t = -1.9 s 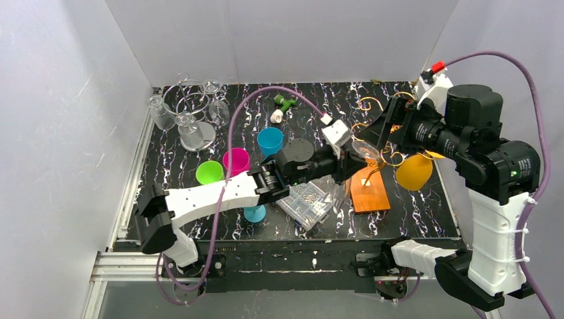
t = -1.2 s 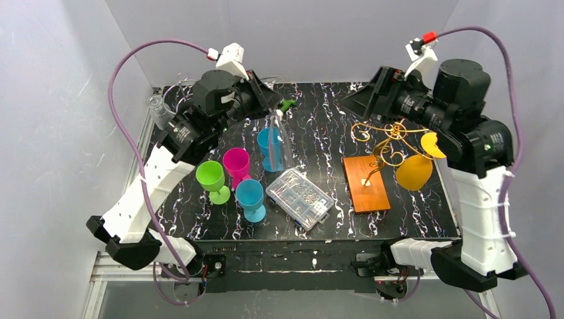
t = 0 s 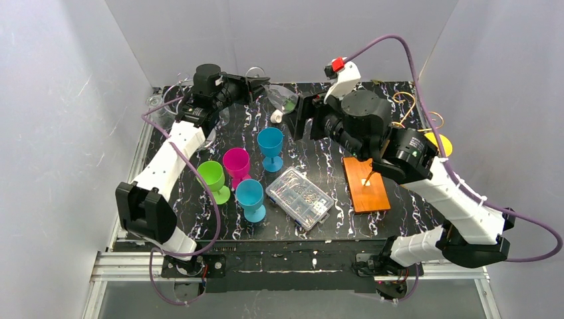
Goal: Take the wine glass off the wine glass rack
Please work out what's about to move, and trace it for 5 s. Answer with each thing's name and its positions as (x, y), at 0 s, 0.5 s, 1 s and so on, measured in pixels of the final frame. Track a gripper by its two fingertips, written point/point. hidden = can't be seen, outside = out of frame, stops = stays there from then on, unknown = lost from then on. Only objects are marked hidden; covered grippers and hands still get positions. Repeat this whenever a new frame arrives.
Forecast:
clear wine glass: (274, 93) (274, 91) (275, 91) (279, 91) (287, 86) (302, 83) (311, 95) (309, 115) (305, 133) (304, 139) (306, 140)
robot's left gripper: (269, 81)/(268, 79) (271, 80)/(270, 78) (273, 81)/(272, 78) (274, 84)/(274, 81) (283, 93)/(282, 79) (285, 106)/(287, 79) (278, 123)/(292, 105) (257, 158)/(279, 162) (250, 174)/(274, 186) stops
robot's right gripper: (284, 115)/(310, 108) (287, 103)/(307, 101) (289, 100)/(296, 99) (297, 98)/(297, 98) (308, 91)/(308, 91) (322, 86)/(322, 86) (326, 99)/(326, 99) (319, 119)/(319, 119) (314, 130)/(314, 130) (317, 133)/(317, 133) (311, 130)/(316, 129)

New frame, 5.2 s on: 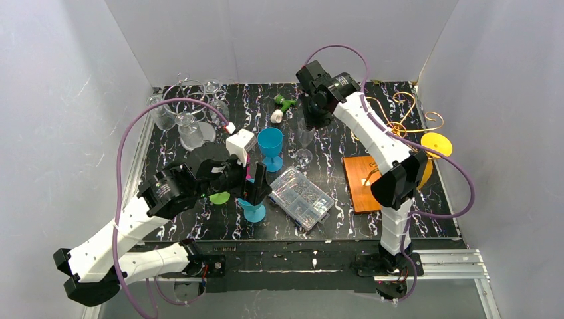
robot's right gripper: (310, 129)/(316, 128) (305, 124)/(318, 121) (303, 115)/(325, 112) (360, 87)/(394, 90) (408, 117)/(448, 124) (412, 132)/(451, 137) (407, 131)/(445, 136) (409, 96)/(447, 103) (427, 107)/(465, 116) (415, 130)/(452, 138) (417, 137)/(453, 147)

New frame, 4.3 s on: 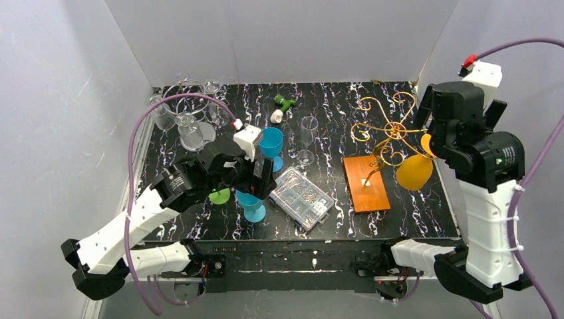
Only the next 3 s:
robot's right gripper: (430, 115)/(469, 126) (413, 132)/(449, 140) (420, 139)/(456, 149) (419, 144)/(454, 156) (419, 142)/(453, 155) stops

